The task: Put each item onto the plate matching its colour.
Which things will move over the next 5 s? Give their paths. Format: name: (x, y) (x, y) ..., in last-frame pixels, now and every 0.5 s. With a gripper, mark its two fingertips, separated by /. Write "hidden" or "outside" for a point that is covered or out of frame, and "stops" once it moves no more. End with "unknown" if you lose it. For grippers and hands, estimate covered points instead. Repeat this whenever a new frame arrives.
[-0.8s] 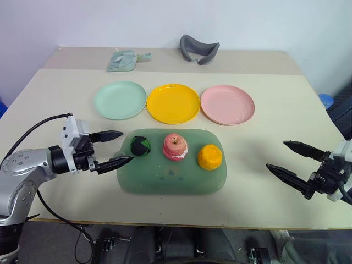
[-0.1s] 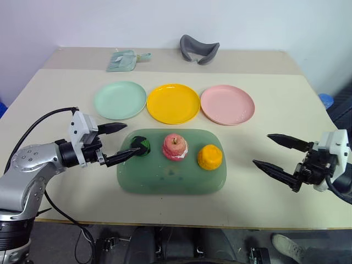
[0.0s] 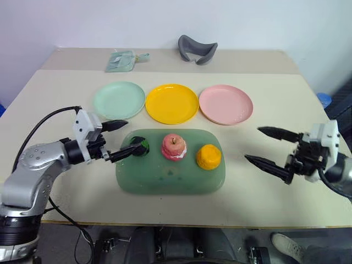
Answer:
dark green and black ball: (140, 146) (140, 146) (140, 146) (141, 141) (128, 112) (119, 98) (113, 101) stops
left gripper: (129, 122)/(141, 145) (132, 126)/(144, 147) (136, 135)/(147, 154) (138, 135)/(148, 148) (126, 106)/(135, 114) (116, 91)/(125, 98) (105, 94)/(119, 99) (121, 103)/(136, 116) (136, 118)/(147, 140) (136, 133)/(143, 159) (136, 146)/(140, 175)
right gripper: (257, 128)/(244, 156) (211, 124)/(208, 153) (208, 121)/(204, 150) (207, 119)/(202, 147) (207, 113)/(200, 141) (209, 99)/(196, 124) (204, 88)/(189, 113) (199, 99)/(186, 124) (191, 115)/(180, 139) (180, 125)/(172, 149) (171, 133)/(165, 154)

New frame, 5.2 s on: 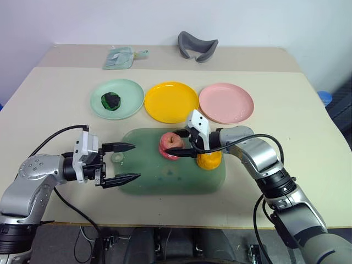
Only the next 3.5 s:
pink apple: (172, 146) (210, 100) (237, 98) (241, 98) stops
yellow-orange ball: (210, 157) (207, 157) (205, 156) (208, 157) (209, 157) (202, 143) (190, 121) (178, 99)
left gripper: (136, 146)/(141, 175) (137, 142)/(146, 168) (141, 138)/(151, 164) (146, 136)/(153, 163) (145, 139)/(152, 166) (138, 136)/(149, 159) (128, 129)/(144, 147) (118, 122)/(140, 135)
right gripper: (171, 133)/(164, 151) (213, 89)/(201, 101) (236, 96)/(225, 107) (235, 117)/(224, 133) (220, 134)/(210, 151) (206, 130)/(196, 145) (193, 110)/(182, 123) (180, 89)/(168, 100)

